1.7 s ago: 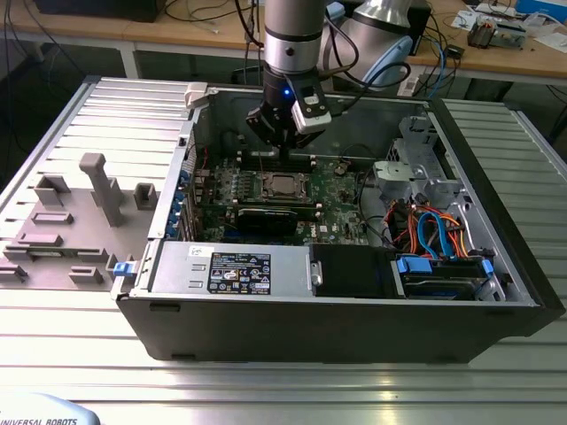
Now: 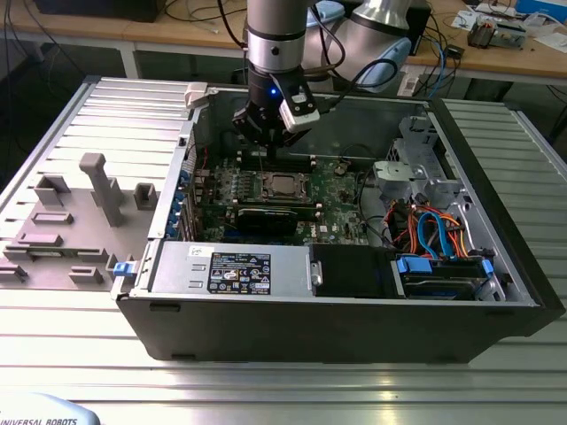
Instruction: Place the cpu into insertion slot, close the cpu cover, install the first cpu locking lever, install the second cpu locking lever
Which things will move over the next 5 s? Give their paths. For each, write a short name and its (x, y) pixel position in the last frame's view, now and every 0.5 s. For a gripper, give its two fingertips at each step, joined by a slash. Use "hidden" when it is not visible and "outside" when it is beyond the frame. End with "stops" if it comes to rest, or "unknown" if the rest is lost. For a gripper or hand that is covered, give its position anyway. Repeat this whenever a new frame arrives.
gripper: (272, 163)/(271, 163) (271, 163)/(271, 163) (271, 163)/(271, 163) (265, 163)/(264, 163) (255, 163)/(255, 163) (252, 163)/(252, 163) (252, 163)/(252, 163) (252, 162)/(251, 162) (252, 161)/(251, 161) (252, 156)/(251, 156) (251, 155)/(251, 155)

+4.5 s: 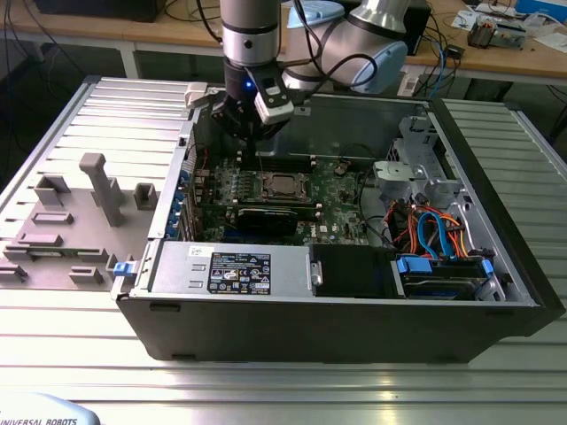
metal cpu locking lever: (260, 162) (260, 162) (260, 162) (260, 162) (262, 161) (270, 163) (280, 166) stops
gripper: (252, 156)/(251, 156) (251, 155)/(251, 155) (251, 153)/(251, 153) (252, 152)/(252, 152) (256, 152)/(256, 152) (262, 152)/(262, 152) (269, 153)/(269, 153) stops

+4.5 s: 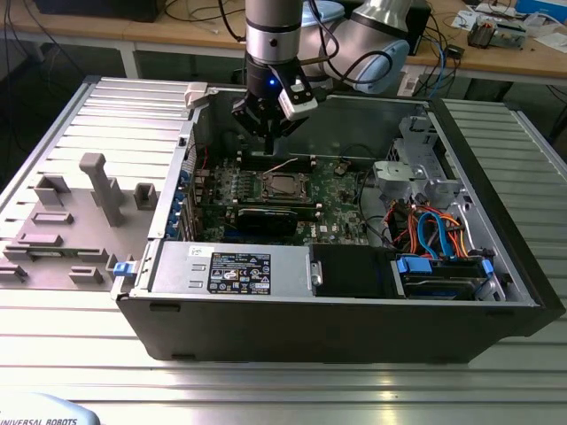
gripper: (269, 153)/(269, 153) (271, 155)/(271, 155) (278, 161)/(278, 161) (279, 161)/(278, 161) (279, 162)/(279, 162) (280, 162)/(279, 162) (280, 162)/(280, 162) stops

